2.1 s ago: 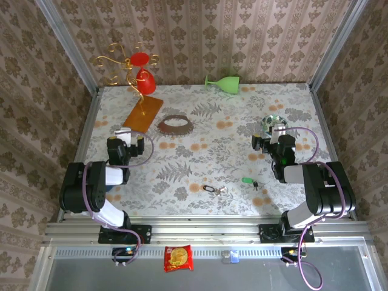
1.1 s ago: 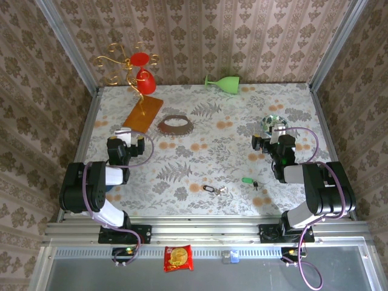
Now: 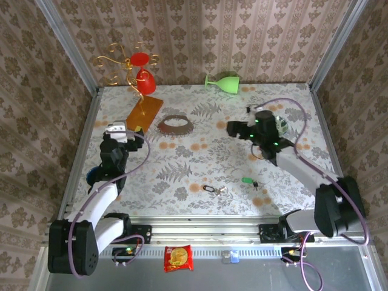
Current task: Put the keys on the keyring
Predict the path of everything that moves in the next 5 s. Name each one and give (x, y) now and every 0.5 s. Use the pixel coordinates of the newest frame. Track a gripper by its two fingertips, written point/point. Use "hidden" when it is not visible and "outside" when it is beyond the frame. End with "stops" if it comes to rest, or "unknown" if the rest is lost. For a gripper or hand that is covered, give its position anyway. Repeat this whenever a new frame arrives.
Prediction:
metal keyring plate with small rings: (175, 126) (175, 126) (175, 126) (175, 126) (177, 125) (180, 124) (176, 121) (182, 130) (183, 153) (175, 164) (175, 165)
robot's left gripper: (116, 128)/(137, 127) (137, 136)/(155, 137) (140, 140)/(158, 140) (141, 140)/(159, 140) (141, 140)/(159, 140) (133, 129)/(153, 131) (127, 110)/(146, 117) (140, 118)/(150, 126) (161, 143)/(165, 149) (171, 151)/(173, 156) (174, 154)/(174, 154)
robot's right gripper: (230, 124)/(246, 124) (195, 123)/(206, 122) (190, 124)/(199, 123) (194, 125)/(198, 125) (195, 124)/(196, 124) (197, 120)/(197, 120) (186, 101)/(187, 101) (180, 119)/(180, 119) (176, 143)/(176, 142) (174, 153)/(174, 152) (173, 154)/(173, 154)

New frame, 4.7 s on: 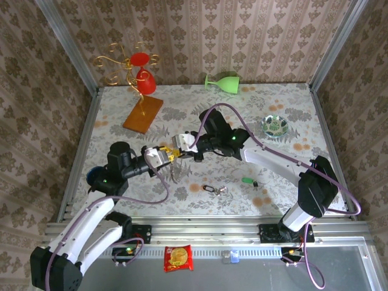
metal keyring plate with small rings: (174, 167) (176, 163) (179, 166) (182, 169) (180, 165) (182, 167) (183, 167) (185, 166) stops
robot's left gripper: (172, 151)/(173, 155) (174, 155)/(174, 155) (176, 159)/(176, 159) (178, 159)/(178, 159) (176, 157)/(178, 161) (177, 157)/(178, 161) (179, 160)/(180, 161) (182, 157)/(182, 157) stops
robot's right gripper: (173, 154)/(173, 153) (174, 156)/(173, 153) (185, 159)/(185, 152) (179, 159)/(179, 155) (180, 156)/(179, 156) (182, 160)/(182, 159) (182, 161)/(181, 158) (186, 156)/(185, 150) (184, 155)/(184, 155) (185, 157)/(185, 157) (183, 159)/(183, 159)

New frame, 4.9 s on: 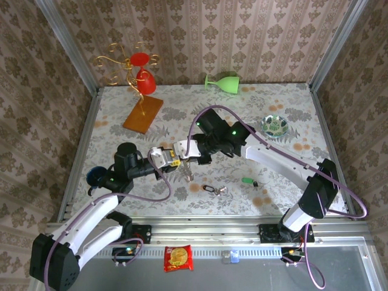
robot's right gripper: (184, 158)/(184, 158) (184, 159)/(183, 153) (187, 153)/(187, 147) (184, 153)/(184, 150) (187, 154)/(187, 154) (185, 157)/(185, 157) (185, 156)/(185, 152) (191, 153)/(191, 147) (189, 153)/(189, 147) (192, 157)/(192, 151) (188, 157)/(188, 153)

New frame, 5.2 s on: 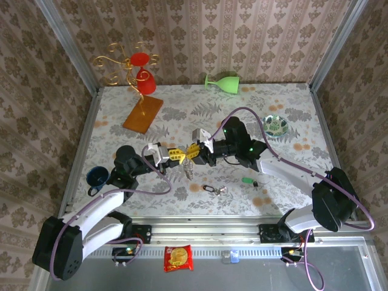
robot's left gripper: (185, 154)/(185, 155) (185, 154)/(185, 154) (183, 153)/(185, 159) (183, 156)/(185, 161) (184, 156)/(186, 162) (183, 158)/(185, 165) (182, 162)/(184, 168) (184, 162)/(185, 165) (181, 154)/(181, 154) (184, 155)/(184, 155) (185, 154)/(185, 155)
robot's right gripper: (187, 157)/(187, 153) (187, 155)/(187, 154) (191, 157)/(191, 157) (190, 162)/(190, 162) (191, 163)/(191, 162) (190, 163)/(190, 163) (190, 163)/(190, 163) (187, 163)/(187, 163) (198, 157)/(199, 149) (188, 154)/(189, 147) (186, 155)/(186, 154)

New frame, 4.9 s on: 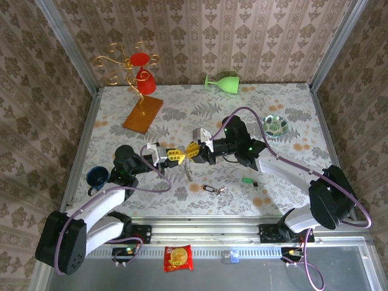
robot's right gripper: (186, 156)/(186, 152) (187, 155)/(187, 155) (185, 158)/(185, 158) (189, 158)/(189, 152) (191, 156)/(191, 150) (189, 153)/(189, 150) (189, 153)/(189, 153) (188, 158)/(188, 157) (191, 159)/(191, 152) (192, 156)/(192, 149) (202, 156)/(205, 151)

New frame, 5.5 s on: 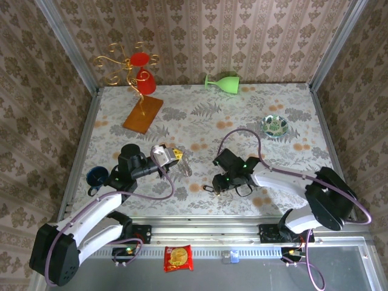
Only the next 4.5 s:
silver key with black tag: (215, 190) (215, 190) (215, 190) (214, 184) (206, 174) (197, 165) (193, 161) (193, 158) (193, 156) (193, 154)
robot's right gripper: (216, 186)/(222, 184) (214, 189)/(219, 187) (214, 190)/(216, 189) (214, 187)/(214, 187) (205, 171)/(206, 171) (197, 162)/(197, 161) (192, 158)/(193, 158) (192, 155)/(192, 155) (192, 151)/(193, 151) (192, 148)/(192, 148)

